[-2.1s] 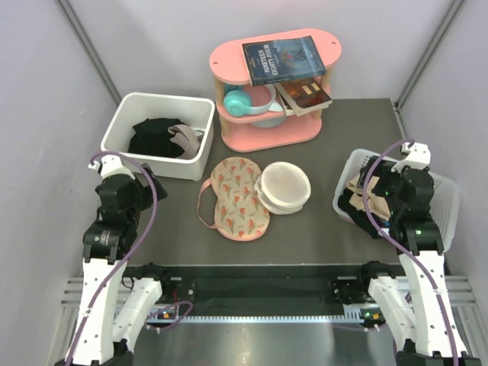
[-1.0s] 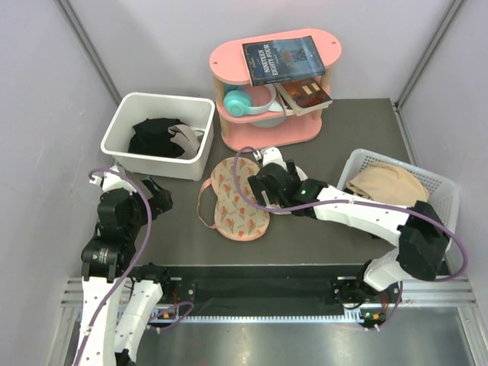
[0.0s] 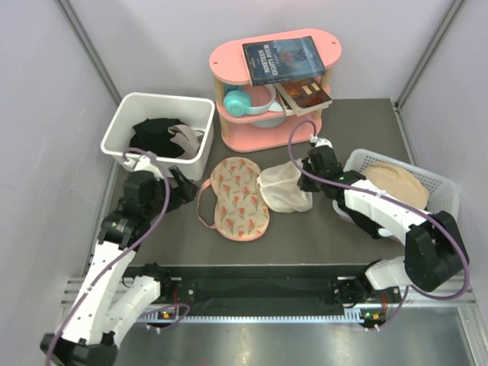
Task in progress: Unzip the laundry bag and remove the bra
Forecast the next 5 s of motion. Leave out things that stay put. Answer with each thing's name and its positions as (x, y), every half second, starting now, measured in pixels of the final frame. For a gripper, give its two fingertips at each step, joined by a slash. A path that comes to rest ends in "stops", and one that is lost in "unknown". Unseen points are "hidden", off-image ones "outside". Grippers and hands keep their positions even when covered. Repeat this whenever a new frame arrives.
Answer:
white mesh laundry bag: (285, 188) (289, 188) (292, 188) (290, 186) (292, 203) (297, 226) (298, 224) (300, 221) (301, 220) stops
robot's left gripper: (177, 197)/(198, 187) (237, 194)/(260, 190) (265, 185)/(276, 183) (275, 175)/(275, 175) (283, 195)/(283, 195) (283, 212)/(287, 215) (274, 217)/(288, 226) (271, 216)/(285, 225) (273, 215)/(284, 222) (274, 214)/(284, 221) (272, 210)/(286, 218)
robot's right gripper: (300, 183)/(301, 183) (307, 184)/(308, 184) (313, 189)/(313, 189) (310, 193)/(321, 195) (312, 179)/(333, 179) (315, 201)/(329, 199) (307, 210)/(317, 206) (300, 211)/(308, 209) (296, 208)/(305, 209) (299, 208)/(302, 209) (299, 201)/(299, 201)

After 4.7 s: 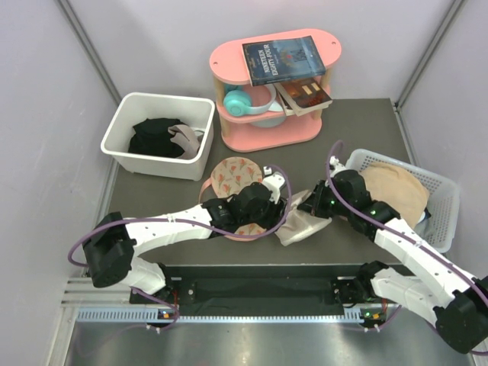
white mesh laundry bag: (302, 219) (301, 211) (293, 182) (298, 204) (298, 205) (299, 205) (295, 204) (292, 202) (288, 199) (286, 203) (288, 210)
robot's left gripper: (273, 213)/(285, 221) (264, 198)/(288, 204) (247, 187)/(270, 182) (266, 213)/(286, 205) (279, 217)/(290, 211) (286, 211)/(286, 211) (278, 209)/(278, 209) (275, 201)/(275, 201) (256, 207)/(272, 200) (263, 218)/(277, 209) (271, 211)/(271, 211)
robot's right gripper: (300, 207)/(300, 207) (298, 187)/(298, 187) (298, 177)/(298, 177) (304, 215)/(304, 215) (304, 220)/(304, 220) (306, 226)/(306, 226) (310, 223)/(310, 223) (305, 220)/(305, 220) (294, 216)/(294, 216) (281, 223)/(281, 223) (279, 223)/(279, 223)

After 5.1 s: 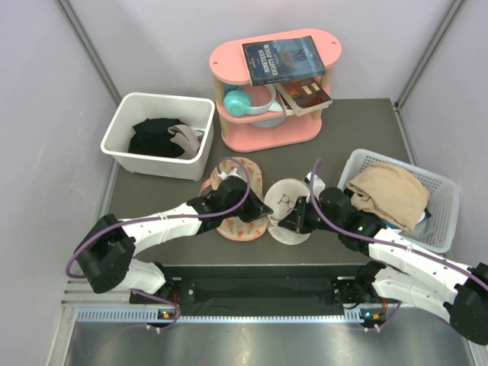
white mesh laundry bag: (288, 210) (284, 208) (280, 204) (292, 204) (290, 206) (284, 208) (285, 211) (284, 210) (288, 210) (295, 204) (292, 207)
robot's left gripper: (271, 211)/(271, 211) (264, 209)/(264, 209) (256, 208)/(256, 208) (273, 192)/(273, 192) (253, 204)/(271, 199) (256, 214)/(269, 207) (268, 214)/(268, 214) (265, 209)/(265, 209) (270, 201)/(270, 201) (284, 187)/(285, 187) (256, 212)/(270, 205)
robot's right gripper: (279, 223)/(279, 223) (283, 223)/(283, 223) (291, 222)/(291, 222) (292, 222)/(293, 222) (287, 221)/(287, 221) (277, 224)/(277, 223) (276, 223)/(277, 223) (286, 222)/(287, 222) (297, 220)/(297, 220) (295, 217)/(296, 217) (280, 221)/(281, 221)

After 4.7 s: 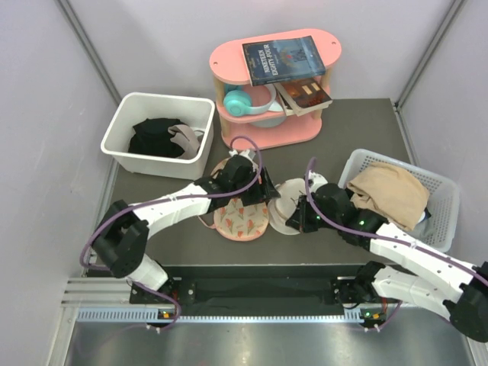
robot's left gripper: (264, 200)/(279, 196) (259, 214)/(273, 206) (270, 209)/(270, 209) (266, 207)/(266, 207) (264, 199)/(264, 199) (271, 190)/(283, 186) (259, 217)/(274, 210) (271, 217)/(277, 214) (274, 211)/(274, 211) (267, 204)/(267, 204) (264, 198)/(267, 197)
robot's right gripper: (287, 222)/(287, 222) (277, 221)/(278, 221) (276, 221)/(276, 221) (281, 223)/(281, 223) (291, 223)/(291, 223) (283, 225)/(284, 225) (279, 225)/(279, 225) (279, 224)/(279, 224) (279, 223)/(279, 223) (283, 225)/(283, 225) (285, 226)/(285, 226)

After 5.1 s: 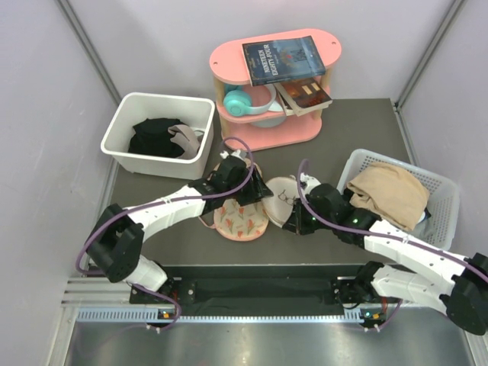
white mesh laundry bag: (286, 203) (280, 203) (283, 204) (282, 204) (276, 200) (285, 200) (286, 201) (286, 203) (286, 204) (284, 201) (283, 200)
robot's left gripper: (260, 199)/(272, 194) (250, 214)/(264, 207) (262, 213)/(263, 212) (260, 207)/(260, 207) (251, 202)/(251, 202) (264, 187)/(264, 187) (254, 194)/(266, 189) (264, 208)/(270, 205) (267, 204)/(267, 204) (262, 199)/(262, 199) (261, 197)/(261, 197)
robot's right gripper: (284, 227)/(284, 227) (274, 222)/(274, 222) (271, 221)/(271, 221) (273, 220)/(273, 220) (279, 219)/(279, 219) (280, 219)/(280, 219) (276, 221)/(277, 221) (273, 223)/(273, 223) (274, 223)/(274, 223) (279, 221)/(279, 221) (282, 220)/(282, 220)

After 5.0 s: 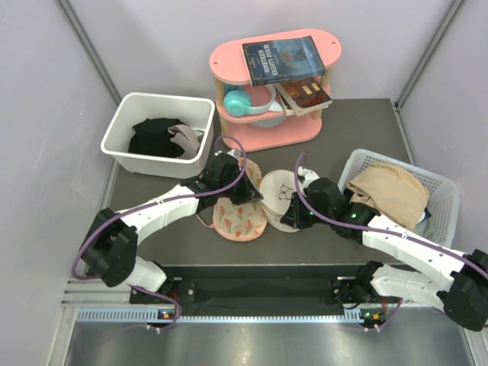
robot's left gripper: (261, 197)/(261, 197) (260, 197)/(260, 197) (259, 197)/(259, 197) (259, 196)/(259, 196) (259, 196)/(259, 196) (259, 197)/(259, 197) (241, 192)/(258, 186) (210, 203)/(229, 193) (204, 211)/(223, 200) (204, 212)/(222, 201) (224, 193)/(242, 185)
robot's right gripper: (282, 220)/(282, 220) (285, 220)/(285, 220) (292, 219)/(292, 219) (304, 213)/(304, 213) (307, 212)/(307, 212) (309, 207)/(309, 207) (307, 188)/(320, 187) (266, 198)/(276, 194) (262, 198)/(264, 197) (264, 193)/(264, 193) (286, 180)/(286, 180)

